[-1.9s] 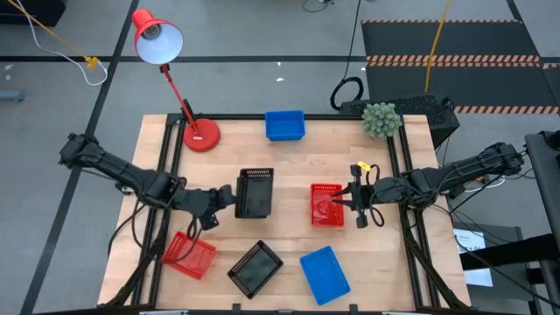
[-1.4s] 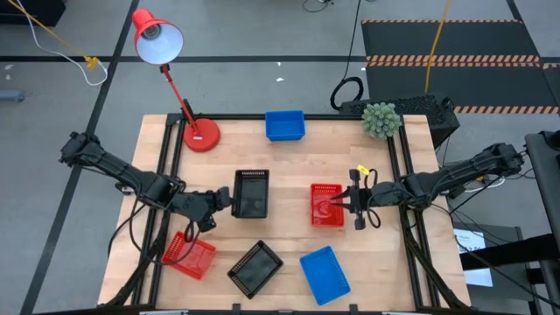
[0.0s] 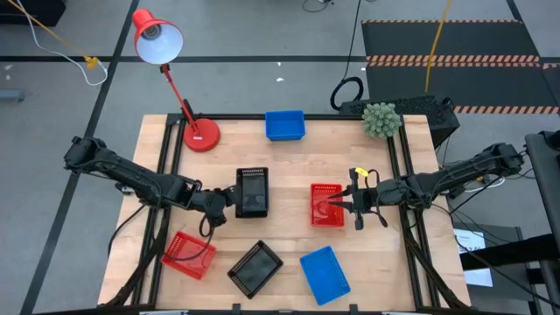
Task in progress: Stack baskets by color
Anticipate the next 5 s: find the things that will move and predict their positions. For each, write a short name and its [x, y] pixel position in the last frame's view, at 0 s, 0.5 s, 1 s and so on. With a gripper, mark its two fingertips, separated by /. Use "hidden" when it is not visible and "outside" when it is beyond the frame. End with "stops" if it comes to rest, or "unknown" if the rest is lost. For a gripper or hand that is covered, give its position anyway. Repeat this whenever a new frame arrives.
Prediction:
red plastic basket: [189, 255] [189, 255] [189, 255] [189, 255] [189, 255] [189, 255] [189, 255] [189, 255] [189, 255] [190, 254] [214, 247]
robot's left gripper: [239, 198]/[238, 198] [241, 195]/[236, 197] [241, 193]/[235, 197] [249, 182]/[249, 191] [253, 211]/[253, 222] [255, 247]/[253, 257] [231, 270]/[228, 281] [196, 269]/[194, 280] [188, 266]/[186, 276] [187, 267]/[186, 272] [202, 263]/[202, 264]
robot's right gripper: [327, 201]/[327, 197] [327, 201]/[327, 197] [327, 201]/[327, 197] [327, 202]/[327, 198] [330, 231]/[329, 227] [320, 262]/[319, 258] [315, 272]/[313, 267] [315, 273]/[314, 269] [317, 275]/[316, 271] [317, 276]/[315, 271] [303, 260]/[302, 256]

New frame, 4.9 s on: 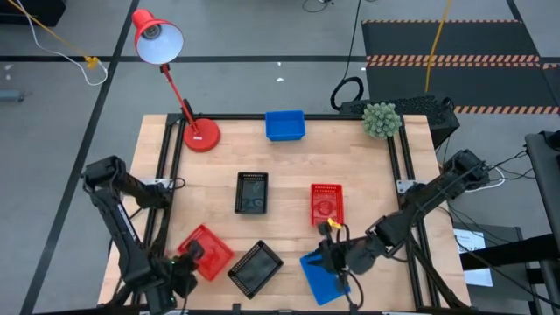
red plastic basket: [206, 252] [246, 227] [271, 207] [281, 224] [281, 255] [281, 262] [283, 262] [288, 264] [295, 261] [304, 248] [316, 231]
robot's left gripper: [199, 267]/[198, 267] [237, 238]/[236, 238] [263, 219]/[263, 219] [270, 233]/[269, 234] [267, 261]/[266, 261] [266, 265]/[266, 265] [267, 266]/[266, 266] [273, 266]/[271, 267] [286, 256]/[282, 259] [292, 226]/[285, 242] [271, 213]/[268, 233]
robot's right gripper: [305, 263]/[304, 259] [292, 249]/[292, 245] [298, 220]/[299, 214] [301, 229]/[302, 215] [312, 262]/[306, 249] [306, 269]/[300, 261] [303, 272]/[298, 266] [304, 270]/[303, 269] [305, 271]/[305, 271] [308, 259]/[308, 258] [316, 243]/[316, 243]

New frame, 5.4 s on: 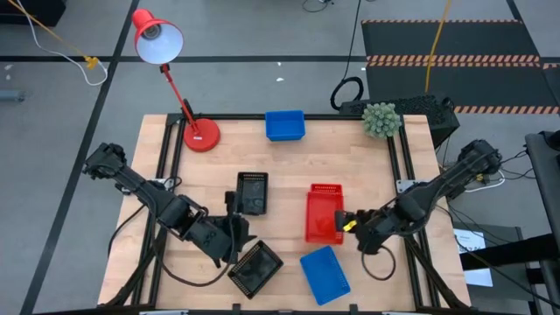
red plastic basket: [325, 218] [325, 210] [326, 201] stops
robot's left gripper: [259, 215]/[257, 235] [258, 216]/[257, 236] [258, 216]/[257, 236] [258, 215]/[257, 236] [258, 216]/[258, 236] [258, 215]/[258, 236] [258, 215]/[258, 236] [259, 216]/[257, 236] [261, 208]/[261, 228] [263, 213]/[262, 225] [263, 215]/[263, 224]
robot's right gripper: [339, 226]/[339, 226] [345, 209]/[345, 209] [337, 207]/[337, 207] [341, 206]/[341, 206] [343, 208]/[342, 208] [342, 209]/[339, 208] [341, 208]/[340, 204] [350, 200]/[351, 196] [346, 200]/[347, 196] [341, 194]/[341, 193] [340, 193]/[340, 193]

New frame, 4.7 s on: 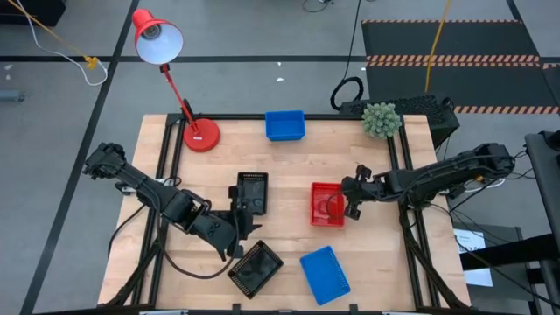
blue plastic basket: [325, 276] [325, 276] [325, 276] [325, 276] [325, 276] [325, 276] [325, 276] [325, 276] [324, 275] [322, 271] [308, 229]
robot's left gripper: [263, 214]/[262, 224] [267, 220]/[267, 230] [289, 259]/[285, 268] [307, 267]/[300, 279] [310, 270]/[302, 279] [311, 276]/[304, 282] [310, 272]/[306, 276] [309, 272]/[304, 276] [309, 271]/[305, 274] [306, 280]/[305, 280] [292, 238]/[291, 238]

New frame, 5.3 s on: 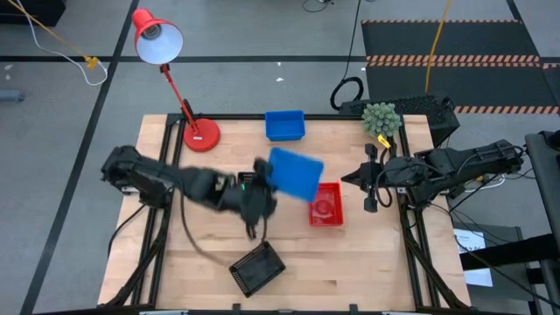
blue plastic basket: [293, 174] [291, 153] [288, 133] [286, 117] [284, 118] [283, 121] stops
robot's left gripper: [279, 189]/[279, 189] [276, 137]/[276, 138] [274, 125]/[274, 125] [278, 128]/[278, 129] [277, 129]/[277, 130] [276, 129]/[276, 131] [274, 123]/[275, 130] [278, 152]/[278, 161] [263, 232]/[261, 241] [252, 273]/[248, 289] [241, 284]/[238, 295]
robot's right gripper: [341, 180]/[341, 179] [342, 165]/[342, 165] [341, 160]/[341, 159] [341, 160]/[341, 160] [341, 160]/[341, 160] [341, 160]/[341, 160] [341, 160]/[341, 160] [341, 165]/[341, 164] [332, 182]/[332, 182] [332, 204]/[332, 204] [330, 207]/[330, 206]

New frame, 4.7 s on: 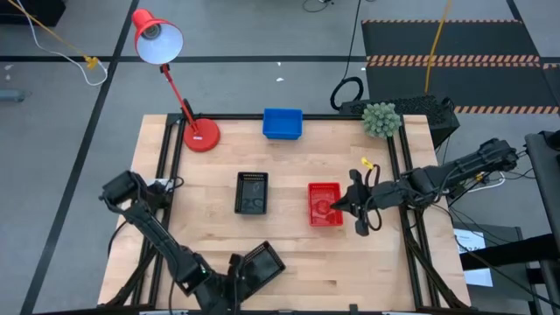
black plastic basket: [257, 269] [255, 270] [254, 267] [254, 253] [254, 211] [254, 189] [253, 188] [252, 189] stops
robot's left gripper: [252, 284]/[247, 297] [240, 283]/[236, 293] [240, 288]/[240, 288] [247, 279]/[246, 279] [254, 232]/[253, 233] [256, 208]/[256, 209] [251, 206]/[251, 207] [252, 206]/[252, 207] [252, 206]/[252, 207] [252, 205]/[252, 208] [256, 204]/[256, 216]

